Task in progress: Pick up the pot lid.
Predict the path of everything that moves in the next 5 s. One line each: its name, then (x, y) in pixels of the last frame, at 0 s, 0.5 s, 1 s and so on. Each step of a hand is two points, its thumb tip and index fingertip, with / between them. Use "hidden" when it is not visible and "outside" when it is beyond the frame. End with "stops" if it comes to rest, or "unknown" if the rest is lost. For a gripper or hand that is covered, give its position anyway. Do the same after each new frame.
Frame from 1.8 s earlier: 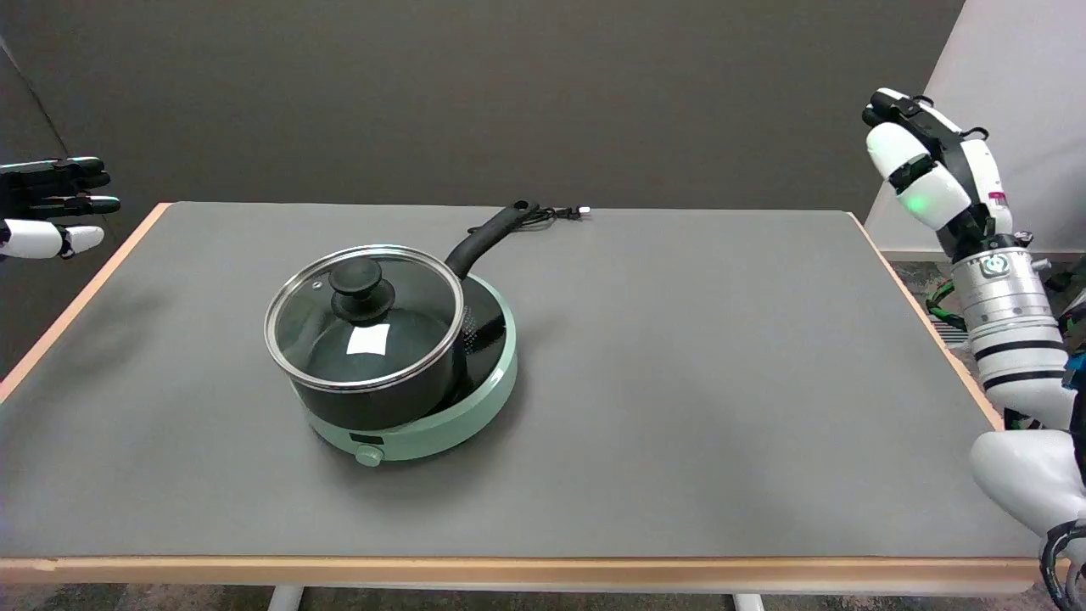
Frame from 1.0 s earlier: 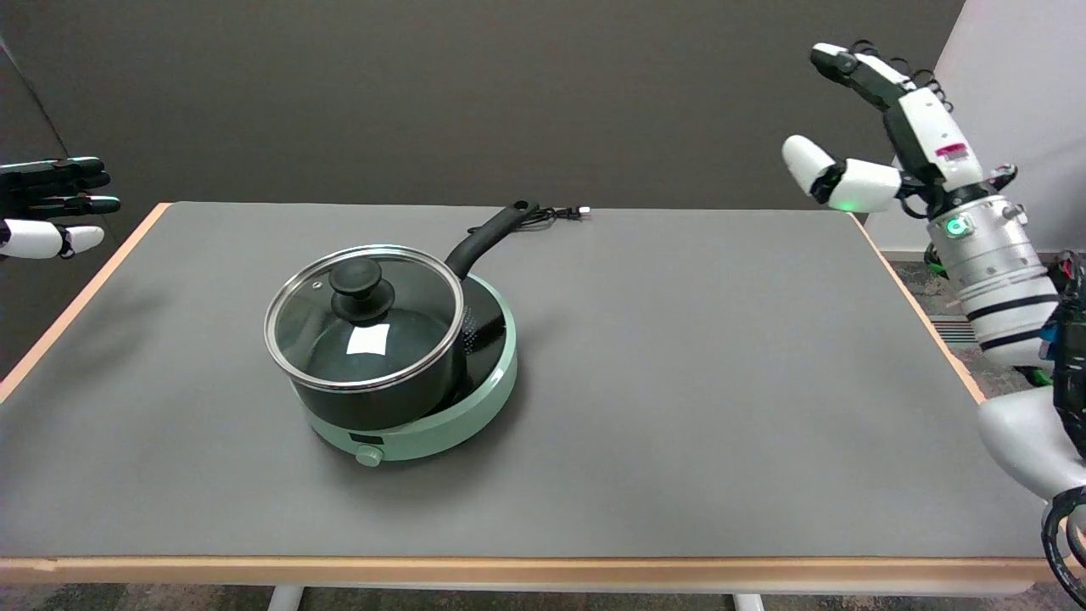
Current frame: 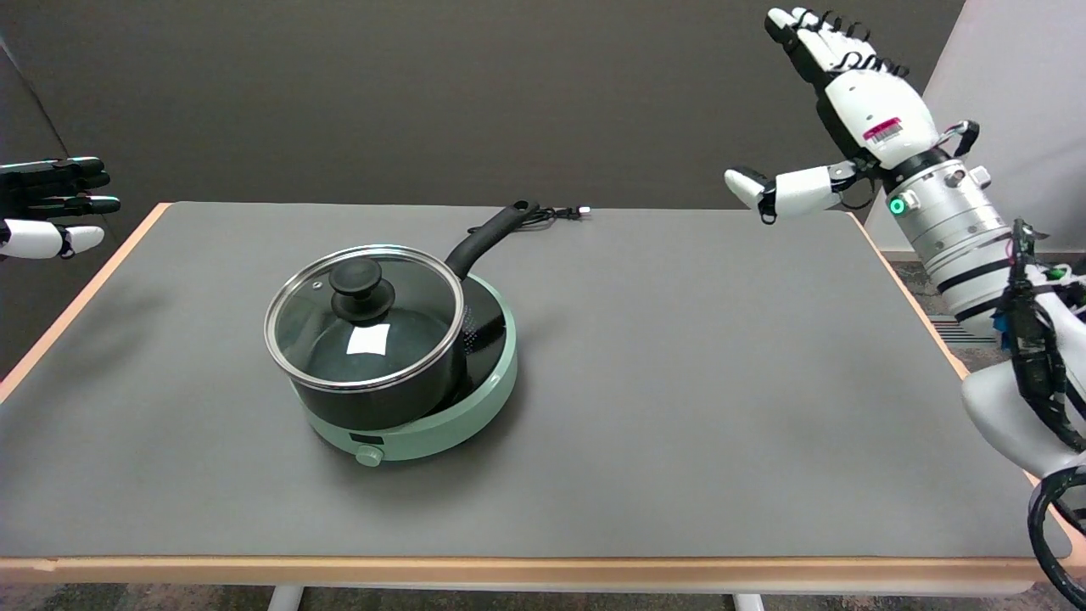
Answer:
right robot hand: (728, 173)/(769, 15) (723, 158)/(747, 0) (704, 137)/(725, 0) (684, 116)/(703, 0) (608, 112)/(602, 0) (518, 117)/(487, 3) (442, 131)/(406, 14) (422, 132)/(378, 32) (402, 158)/(324, 62) (379, 205)/(283, 116) (358, 254)/(262, 181)

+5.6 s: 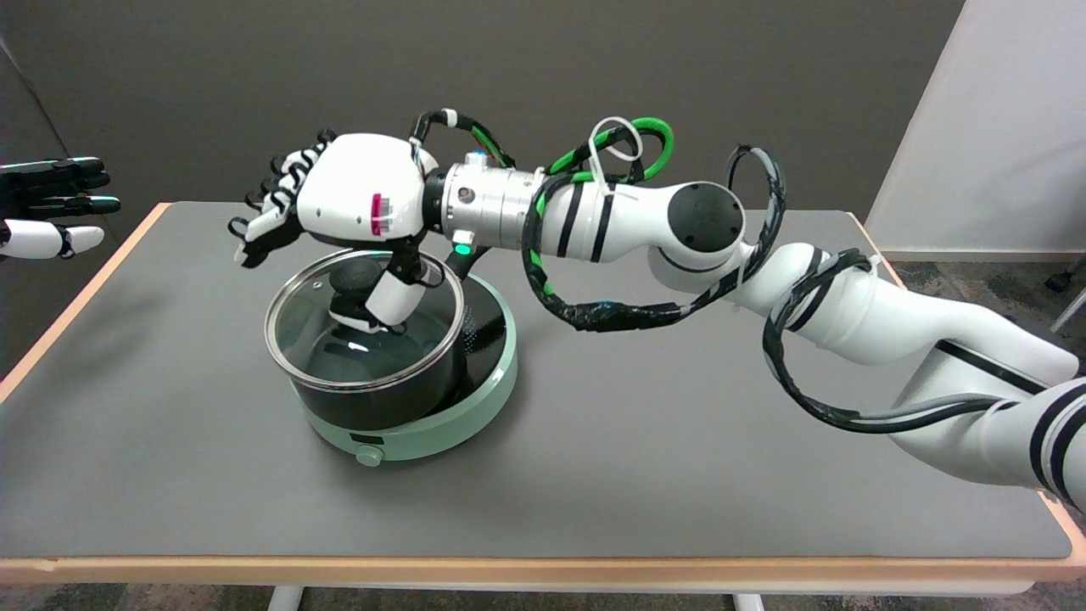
right robot hand: (333, 314)/(238, 260) (342, 325)/(251, 279) (359, 318)/(278, 278) (373, 310)/(293, 273) (385, 302)/(305, 268) (381, 304)/(306, 274) (376, 305)/(307, 280) (366, 305)/(311, 286) stops

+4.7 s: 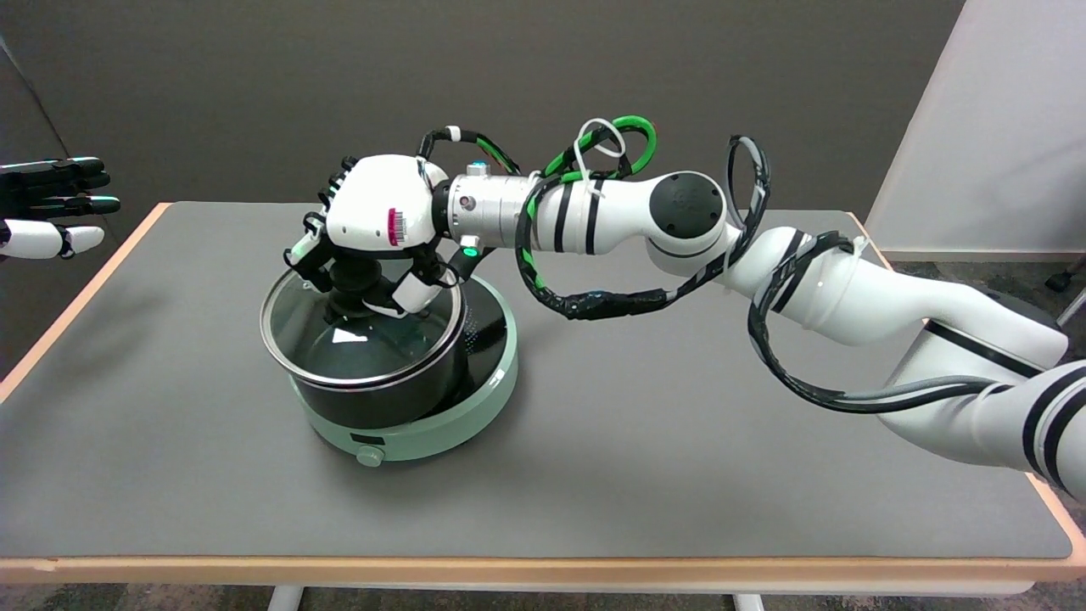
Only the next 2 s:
glass pot lid: (361, 312) (348, 305) (338, 278) (347, 229) (353, 199)
right robot hand: (363, 302)/(316, 289) (368, 304)/(317, 287) (368, 289)/(317, 263) (383, 238)/(331, 213) (392, 207)/(339, 183)

